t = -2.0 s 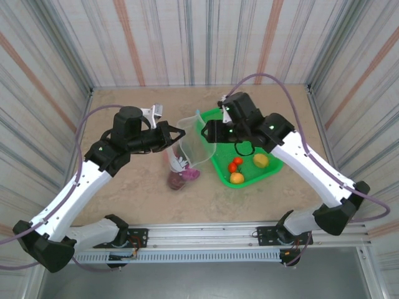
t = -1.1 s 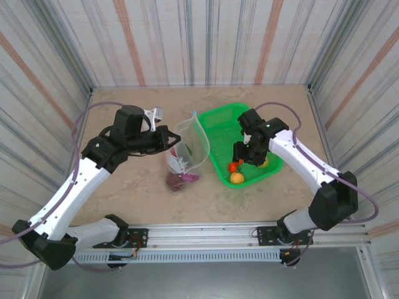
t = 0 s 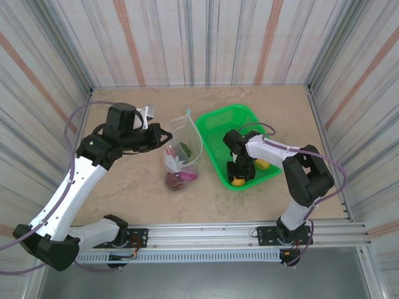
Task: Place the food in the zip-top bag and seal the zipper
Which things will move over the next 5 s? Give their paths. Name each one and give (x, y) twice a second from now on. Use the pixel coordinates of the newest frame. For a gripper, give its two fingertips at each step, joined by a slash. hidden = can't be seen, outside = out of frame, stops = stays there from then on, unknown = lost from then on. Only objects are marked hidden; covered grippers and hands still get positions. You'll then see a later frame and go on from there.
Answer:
orange toy fruit: (238, 180) (239, 161) (214, 148) (190, 135) (187, 141) (189, 152) (190, 156) stops
yellow toy lemon: (262, 163) (262, 163) (262, 163) (262, 163) (262, 163) (262, 163) (263, 163) (263, 163) (263, 163) (259, 162) (253, 159)
robot's right gripper: (231, 181)/(243, 180) (233, 160)/(245, 160) (218, 131)/(230, 130) (180, 134)/(192, 130) (183, 142)/(198, 138) (188, 132)/(204, 128) (241, 137)/(257, 139) (251, 156)/(268, 158) (250, 162)/(268, 161) (247, 164)/(264, 164) (246, 160)/(258, 159)

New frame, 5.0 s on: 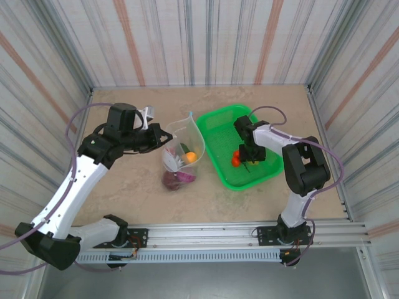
orange toy fruit: (191, 157) (191, 157) (191, 157) (191, 156) (191, 157) (191, 157) (187, 159) stops
yellow toy lemon: (253, 159) (253, 159) hidden (223, 125) (210, 134) (196, 142) (193, 152) (190, 162) (189, 165) stops
purple toy onion: (185, 175) (185, 175) (185, 175) (186, 175) (185, 174) (185, 174) (181, 175) (177, 175) stops
dark maroon toy fruit: (171, 181) (171, 181) (171, 180) (171, 180) (171, 180) (171, 181) (167, 180) (163, 180) stops
robot's right gripper: (246, 160)/(258, 159) (247, 156)/(258, 155) (239, 139)/(252, 139) (205, 125)/(216, 124) (182, 143)/(193, 138) (192, 142)/(204, 137) (183, 133)/(199, 127) (224, 112)/(241, 113) (229, 146)/(245, 147) (232, 160)/(243, 161) (232, 158)/(238, 158)

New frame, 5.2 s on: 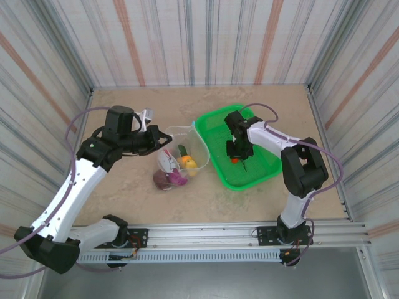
clear zip-top bag: (181, 154) (181, 154) (181, 153) (180, 153) (181, 152) (181, 152) (182, 153) (182, 147) (182, 148) (182, 158) (181, 168)
orange toy fruit: (186, 161) (186, 161) (186, 160) (186, 160) (186, 159) (185, 158) (186, 156) (185, 151) (183, 151) (179, 160) (176, 170)
yellow toy lemon: (191, 167) (191, 167) (191, 167) (191, 167) (191, 166) (190, 165) (191, 164) (189, 157) (187, 156) (187, 161) (187, 167)
red tomatoes on a stem: (236, 156) hidden (216, 114) (181, 141) (184, 149) (167, 155) (169, 155) (170, 153) (172, 157) (175, 170) (178, 183)
purple toy onion: (178, 178) (178, 177) (178, 176) (178, 176) (177, 176) (178, 175) (179, 175) (181, 170) (183, 167) (183, 165) (183, 164)
dark maroon toy fruit: (161, 179) (161, 179) (162, 179) (162, 179) (162, 179) (163, 179) (165, 179) (171, 175) (175, 173) hidden hidden
pinkish-red toy apple: (166, 155) (166, 154) (166, 154) (166, 154) (165, 154) (164, 155) (165, 155) (166, 152) (167, 156) (167, 171) (167, 187)
dark green toy avocado: (181, 152) (181, 151) (181, 151) (181, 151) (180, 150) (179, 150) (180, 150) (180, 145) (177, 147) (172, 161) (167, 176)
robot's left gripper: (171, 139)/(171, 139) (172, 137)/(172, 136) (173, 135)/(173, 135) (172, 134)/(172, 134) (171, 133)/(171, 133) (171, 132)/(171, 132) (172, 138)/(172, 138) (172, 139)/(172, 139) (172, 132)/(180, 129) (146, 133)/(157, 139) (159, 146)/(166, 158)
robot's right gripper: (233, 158)/(238, 158) (234, 146)/(239, 145) (215, 120)/(220, 119) (184, 145)/(188, 143) (188, 148)/(196, 145) (192, 133)/(205, 129) (190, 127)/(204, 127) (198, 137)/(199, 136) (184, 116)/(184, 116) (182, 136)/(182, 136) (182, 154)/(182, 154)

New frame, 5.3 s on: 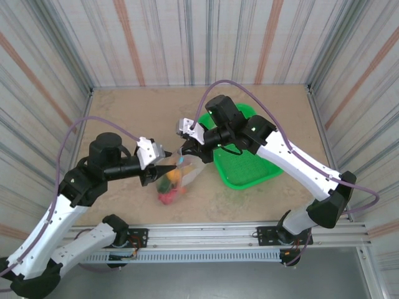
clear zip-top bag: (180, 174) (178, 169) (178, 168) (177, 167) (180, 166) (183, 166) (189, 172) (190, 173) (190, 173) (188, 174) (185, 174)
orange toy fruit: (174, 176) (170, 172) (170, 170) (169, 169) (172, 168) (176, 169) (181, 176) stops
yellow toy lemon: (186, 171) hidden hidden hidden hidden (191, 183) (193, 191) (193, 188) stops
red tomatoes on a stem: (180, 191) (178, 188) (176, 187) (174, 186) (173, 186) (173, 188) (175, 194) stops
purple toy onion: (183, 163) (181, 162) (181, 163) (182, 164) (186, 163) (191, 165) (198, 174) stops
pinkish-red toy apple: (167, 196) (164, 194) (161, 191) (158, 188) (158, 187) (159, 188) (162, 193) (161, 192) (162, 193) stops
dark green toy avocado: (164, 184) (160, 181) (158, 178) (157, 175) (158, 174) (161, 174) (165, 179) stops
robot's left gripper: (171, 155)/(175, 166) (157, 146)/(166, 159) (162, 146)/(168, 153) (167, 149)/(167, 150) (161, 144)/(161, 144) (166, 147)/(166, 147) (167, 153)/(167, 153) (167, 155)/(168, 155) (168, 156)/(168, 156) (167, 154)/(167, 154) (165, 152)/(165, 152)
robot's right gripper: (180, 154)/(180, 153) (176, 145)/(176, 145) (174, 147)/(174, 147) (175, 149)/(175, 149) (180, 143)/(181, 138) (174, 150)/(174, 142) (166, 150)/(166, 145) (166, 156)/(166, 152) (167, 155)/(167, 153) (167, 154)/(167, 152) (175, 155)/(176, 153)

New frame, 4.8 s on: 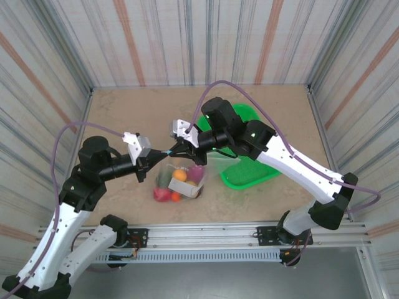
clear zip-top bag: (186, 174) (179, 171) (173, 166) (170, 160) (168, 154) (171, 150) (170, 150) (167, 151) (165, 152) stops
orange toy fruit: (179, 176) (175, 174) (171, 171) (168, 165) (164, 159) (164, 157) (165, 157) (162, 156) (160, 156) stops
yellow toy lemon: (191, 187) (187, 187) (182, 186) (179, 181) (175, 172) (174, 158) (170, 157) (168, 157) (167, 156) stops
red tomatoes on a stem: (176, 196) (173, 194) (169, 192) (169, 188) (167, 181) (167, 170) (167, 170) (165, 170) stops
green plastic basket: (241, 146) (241, 146) (241, 146) (241, 146) (241, 146) (241, 146) (239, 147) (232, 147) (224, 148) (218, 149) (218, 149)
purple toy onion: (196, 174) (192, 172) (187, 169) (185, 165) (184, 162) (185, 158) (185, 158) (182, 157) (180, 156) stops
dark maroon toy fruit: (195, 191) (192, 189) (189, 186) (188, 183) (187, 179) (185, 174) (185, 174) (184, 173) (182, 172) stops
pinkish-red toy apple: (162, 194) (159, 193) (156, 190) (156, 189) (156, 185) (155, 178) stops
dark green toy avocado: (164, 180) (159, 179) (155, 176) (155, 173) (154, 168) (156, 162) (157, 161) (155, 161) stops
robot's left gripper: (166, 153)/(166, 153) (157, 148)/(157, 148) (138, 144)/(138, 144) (129, 142)/(130, 142) (132, 138)/(132, 138) (131, 124)/(147, 119) (115, 135)/(137, 130) (107, 147)/(128, 143) (121, 143)/(142, 142) (117, 140)/(138, 138) (117, 140)/(138, 139)
robot's right gripper: (172, 155)/(172, 153) (189, 151)/(189, 149) (209, 146)/(209, 145) (219, 140)/(224, 133) (250, 121)/(263, 118) (265, 126)/(281, 129) (241, 132)/(256, 138) (259, 113)/(282, 119) (270, 139)/(291, 143) (282, 135)/(301, 143) (266, 138)/(286, 141)

